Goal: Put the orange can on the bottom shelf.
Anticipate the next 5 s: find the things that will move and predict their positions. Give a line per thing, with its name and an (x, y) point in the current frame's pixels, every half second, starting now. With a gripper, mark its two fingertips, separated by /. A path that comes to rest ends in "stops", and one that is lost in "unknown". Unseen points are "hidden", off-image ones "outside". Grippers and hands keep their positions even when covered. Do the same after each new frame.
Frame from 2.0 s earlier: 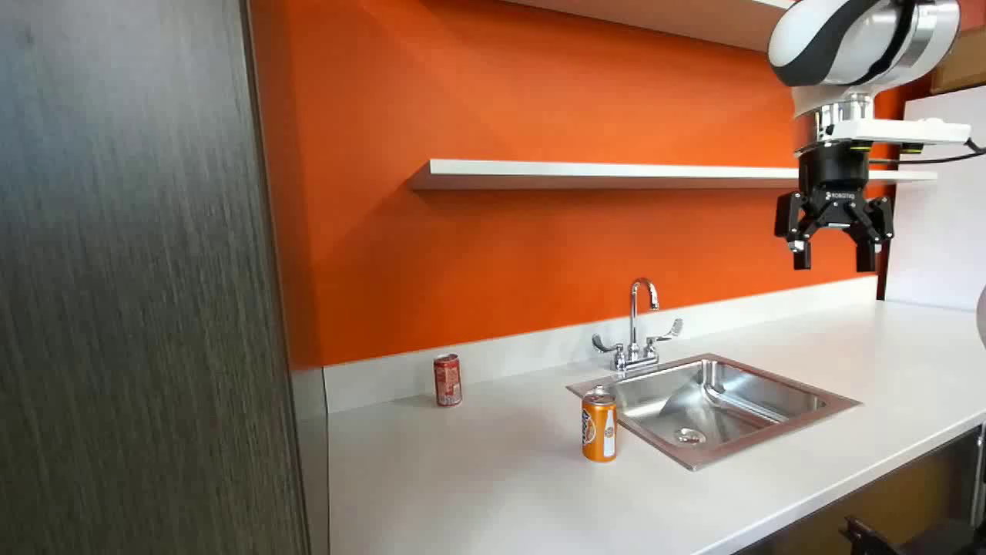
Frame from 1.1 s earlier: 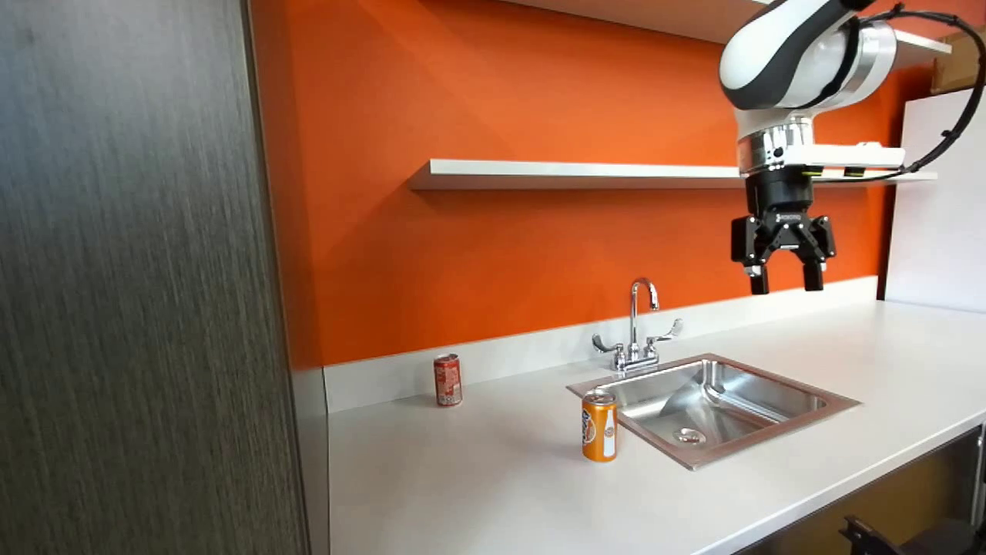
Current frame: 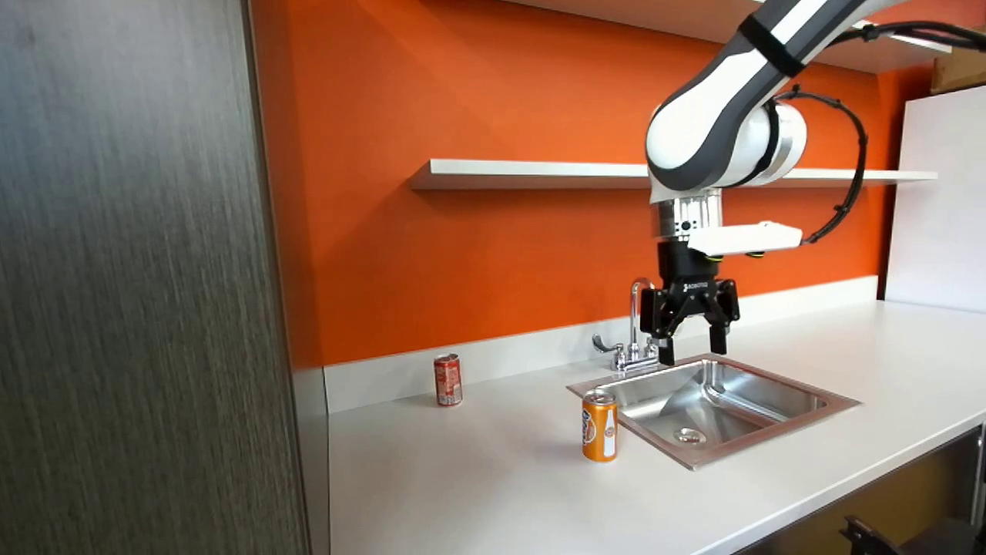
gripper: (715, 353)/(671, 364) (703, 396)/(659, 411) (691, 427)/(646, 441) (674, 430)/(627, 439) (658, 424)/(612, 431) (644, 421)/(599, 427) (630, 413)/(586, 416) (624, 411)/(581, 414) (620, 409)/(577, 411) (613, 416)/(582, 419) (615, 414)/(586, 415)

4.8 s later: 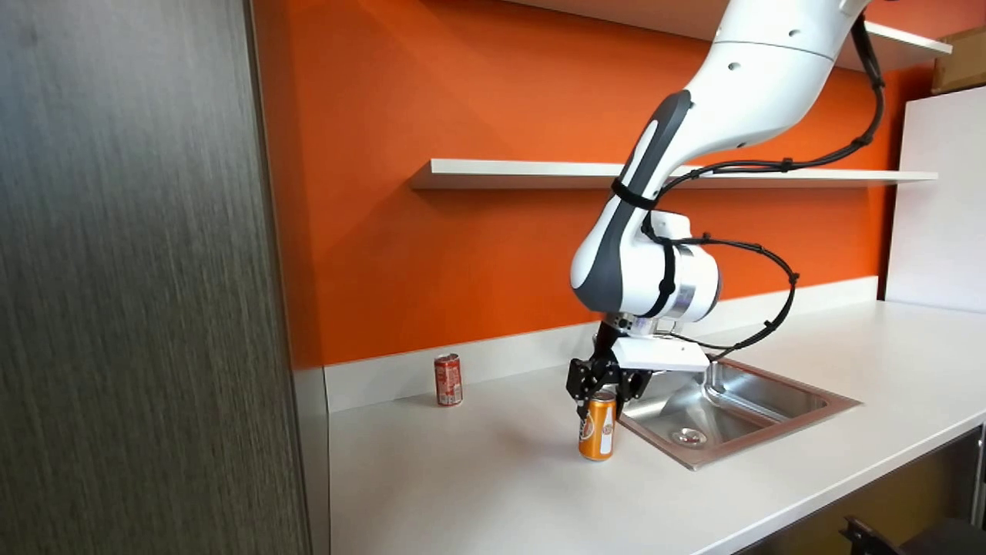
orange soda can: (598, 427) (615, 403) (632, 379) (627, 296) (617, 203) (608, 109) (580, 86) (558, 106) (544, 126) (540, 136) (539, 139)
gripper: (611, 415)/(582, 417) (622, 402)/(594, 405) (644, 372)/(615, 377) (649, 314)/(618, 316) (640, 209)/(608, 204) (628, 105)/(596, 95) (597, 81)/(566, 70) (575, 101)/(546, 94) (559, 125)/(531, 120) (553, 134)/(527, 130) (554, 135)/(528, 132)

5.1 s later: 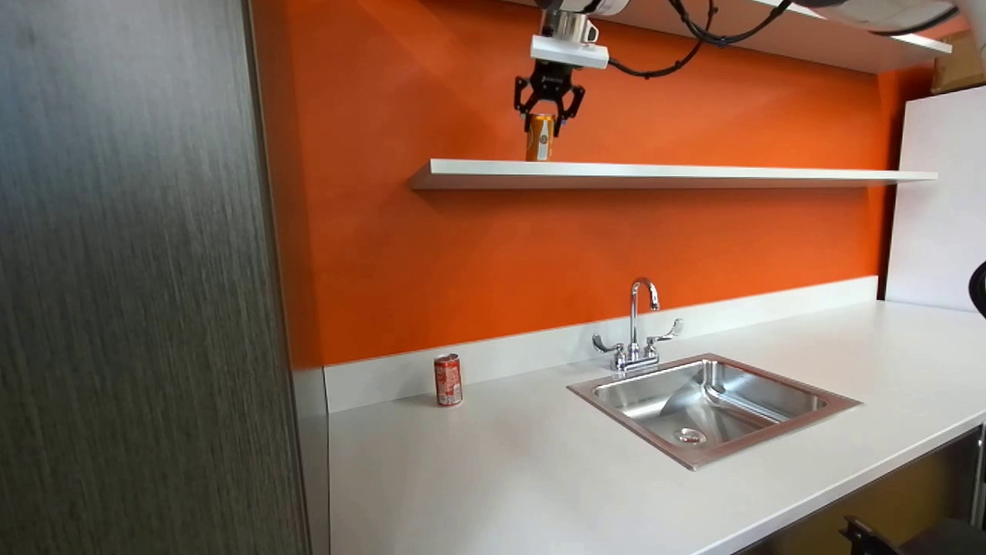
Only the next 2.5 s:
gripper: (554, 135)/(527, 132) (561, 132)/(522, 127) (568, 124)/(528, 120) (595, 115)/(552, 113) (654, 131)/(611, 135) (708, 178)/(668, 187)

